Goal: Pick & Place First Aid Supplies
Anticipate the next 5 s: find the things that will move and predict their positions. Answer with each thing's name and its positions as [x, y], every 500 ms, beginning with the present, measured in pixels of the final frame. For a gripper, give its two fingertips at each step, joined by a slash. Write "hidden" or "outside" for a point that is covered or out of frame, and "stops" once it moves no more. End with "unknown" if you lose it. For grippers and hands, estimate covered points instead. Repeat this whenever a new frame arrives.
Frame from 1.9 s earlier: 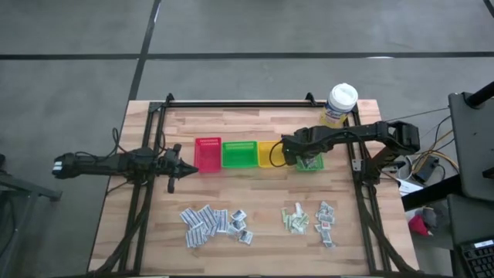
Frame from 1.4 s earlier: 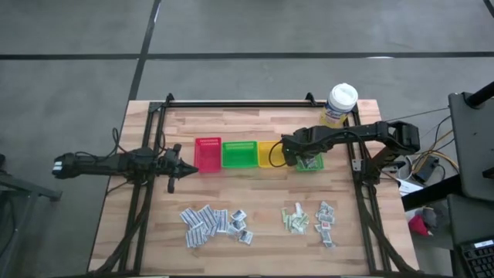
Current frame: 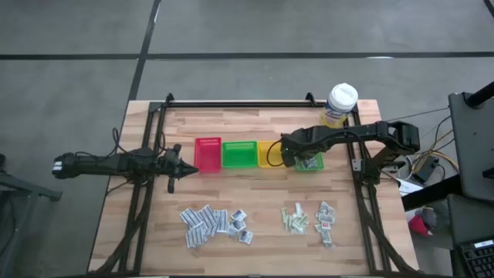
robot's right gripper: [301, 154]/[301, 154] [301, 154]/[301, 154] [300, 156]/[304, 154] [296, 160]/[300, 158] [274, 187]/[276, 184] [257, 204]/[258, 201] [253, 216]/[252, 213] [246, 218]/[245, 214] stops

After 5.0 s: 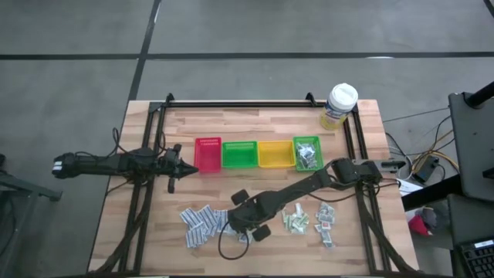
robot's right gripper: [245, 221]/[242, 216] [243, 218]/[240, 213] [241, 216]/[239, 213] [241, 215]/[239, 212] [233, 212]/[230, 207] [234, 215]/[231, 209] [235, 212]/[232, 207] [235, 211]/[232, 206] [236, 211]/[234, 206] [236, 209]/[235, 207] [238, 205]/[238, 205]

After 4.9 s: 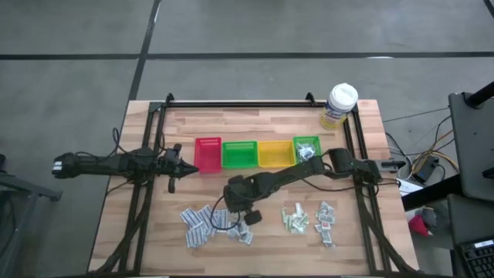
robot's right gripper: [237, 205]/[237, 205] [241, 201]/[241, 201] [253, 195]/[253, 195] [285, 189]/[285, 189] [302, 187]/[302, 187] [321, 176]/[321, 176] [323, 164]/[323, 164] [310, 160]/[310, 160] stops

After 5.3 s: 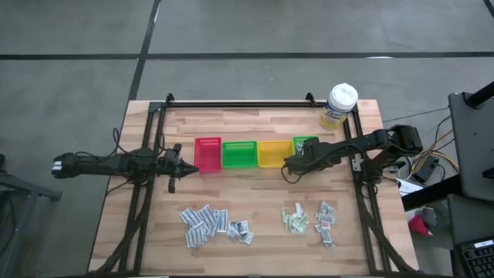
robot's right gripper: [311, 158]/[314, 158] [311, 157]/[315, 157] [289, 162]/[291, 161] [259, 191]/[260, 189] [255, 216]/[254, 213] [252, 219]/[252, 216] [246, 222]/[245, 217] stops

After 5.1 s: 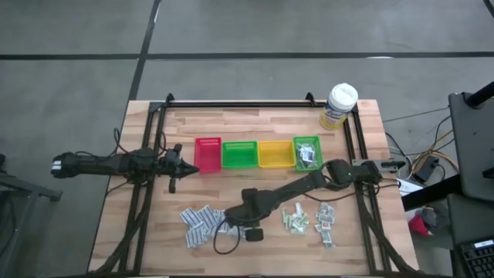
small square wipe packet: [246, 234] [248, 231] [249, 230] hidden hidden [254, 226] stops
small square wipe packet: [235, 225] [236, 223] hidden hidden hidden hidden [240, 215] stops
robot's right gripper: [249, 219]/[248, 215] [250, 216]/[249, 214] [250, 215]/[250, 214] [253, 213]/[253, 213] [254, 212]/[254, 212] [273, 208]/[273, 208] [273, 198]/[273, 198] [280, 183]/[280, 183] [307, 168]/[307, 168] [319, 160]/[320, 160] [312, 153]/[312, 153]

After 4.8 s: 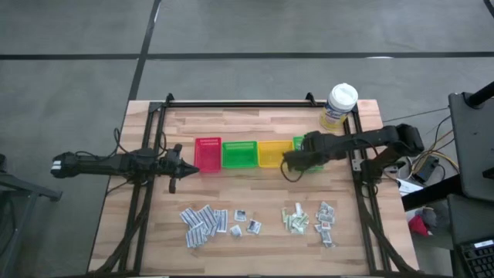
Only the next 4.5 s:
robot's right gripper: [317, 156]/[317, 156] [313, 149]/[313, 149] [314, 156]/[314, 156] [316, 157]/[316, 157] [314, 157]/[317, 156] [312, 155]/[317, 153] [285, 171]/[288, 169] [267, 200]/[268, 197] [260, 217]/[259, 212] [258, 223]/[258, 216]

